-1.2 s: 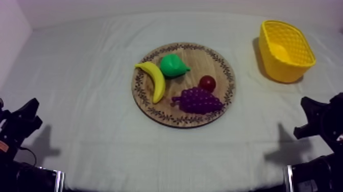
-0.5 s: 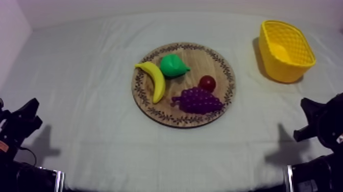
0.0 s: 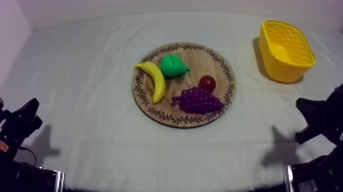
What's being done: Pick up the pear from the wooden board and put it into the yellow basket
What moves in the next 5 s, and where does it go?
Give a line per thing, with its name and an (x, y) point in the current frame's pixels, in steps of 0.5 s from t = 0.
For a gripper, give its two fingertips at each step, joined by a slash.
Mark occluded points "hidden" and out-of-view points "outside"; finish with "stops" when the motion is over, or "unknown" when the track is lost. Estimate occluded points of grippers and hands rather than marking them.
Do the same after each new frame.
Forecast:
green toy pear: (174, 65) (174, 65) (174, 65) (174, 65) (174, 65) (174, 65) (174, 65) (175, 61) (180, 37) (185, 14) (208, 0)
right gripper: (297, 101)/(297, 138) (266, 60)/(274, 92) (234, 19)/(251, 45) (200, 15)/(217, 29) (190, 30)/(202, 33) (180, 48)/(186, 51) (173, 60)/(175, 73) (174, 58)/(173, 76) (180, 37)/(179, 52) (187, 15)/(186, 27) (212, 1)/(203, 8)

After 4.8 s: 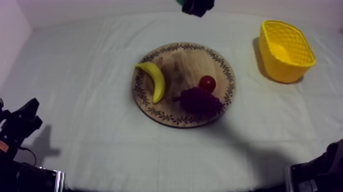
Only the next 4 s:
green toy pear: (189, 0) (236, 0) (267, 7) (298, 14) (289, 39) (281, 48) stops
right gripper: (190, 2)/(189, 12) (245, 0)/(223, 1) (276, 6)/(256, 9) (307, 12)/(288, 17) (302, 31)/(283, 36) (307, 23)/(285, 24) (314, 23)/(295, 24) (310, 58)/(299, 70) (307, 93)/(303, 116)

